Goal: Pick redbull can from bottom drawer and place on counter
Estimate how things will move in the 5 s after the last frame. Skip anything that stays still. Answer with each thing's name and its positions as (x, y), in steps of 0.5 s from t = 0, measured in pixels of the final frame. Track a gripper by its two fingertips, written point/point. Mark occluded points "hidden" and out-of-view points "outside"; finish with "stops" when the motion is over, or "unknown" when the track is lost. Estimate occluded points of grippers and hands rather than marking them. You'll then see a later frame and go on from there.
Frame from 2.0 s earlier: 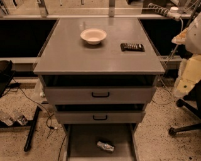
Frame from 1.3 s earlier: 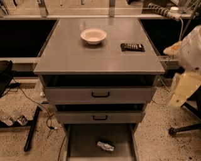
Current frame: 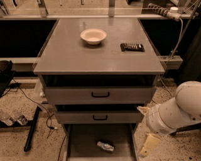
robot gripper: (137, 108)/(141, 156) (131, 117)/(131, 159) (129, 126)/(125, 160) (128, 129)/(123, 160) (128, 129)/(122, 160) (125, 129)/(120, 160) (123, 129)/(119, 158) (119, 130)/(117, 158) (116, 130)/(115, 157) (114, 130)/(112, 156) (114, 132)/(111, 158)

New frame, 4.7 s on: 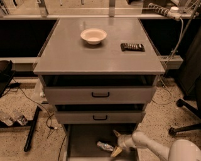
silver and blue Red Bull can: (106, 147) (106, 147) (106, 147) (106, 147) (106, 147) (106, 147) (106, 146) (107, 145) (111, 144) (116, 142) (123, 133)
robot gripper: (113, 130)/(111, 157) (114, 133)/(111, 158) (113, 134)/(111, 159) (113, 135)/(109, 160) (112, 138)/(108, 157) (110, 142)/(107, 153) (110, 142)/(107, 152) (110, 141)/(108, 151) (115, 139)/(113, 150) (120, 137)/(119, 150) (127, 127)/(126, 141)

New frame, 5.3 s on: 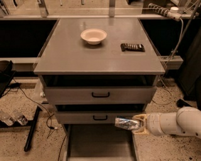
silver and blue Red Bull can: (128, 124) (129, 122) (132, 111) (137, 96) (145, 71) (148, 63) (144, 56) (137, 49) (128, 48) (119, 48) (113, 49)
robot gripper: (133, 118)/(132, 132) (133, 116)/(133, 131) (137, 104)/(137, 120) (141, 87)/(142, 105) (149, 62)/(150, 82) (153, 53)/(154, 74) (148, 46)/(150, 66) (141, 40)/(142, 58) (133, 41)/(133, 57) (126, 41)/(123, 56) (120, 44)/(117, 57)

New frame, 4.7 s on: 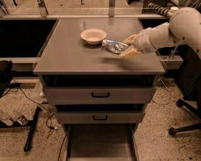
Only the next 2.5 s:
silver and blue Red Bull can: (116, 47) (112, 50) (111, 51) (112, 50) (112, 51) (112, 52)
robot gripper: (123, 42)/(120, 56) (119, 45)/(115, 58) (117, 46)/(114, 59) stops

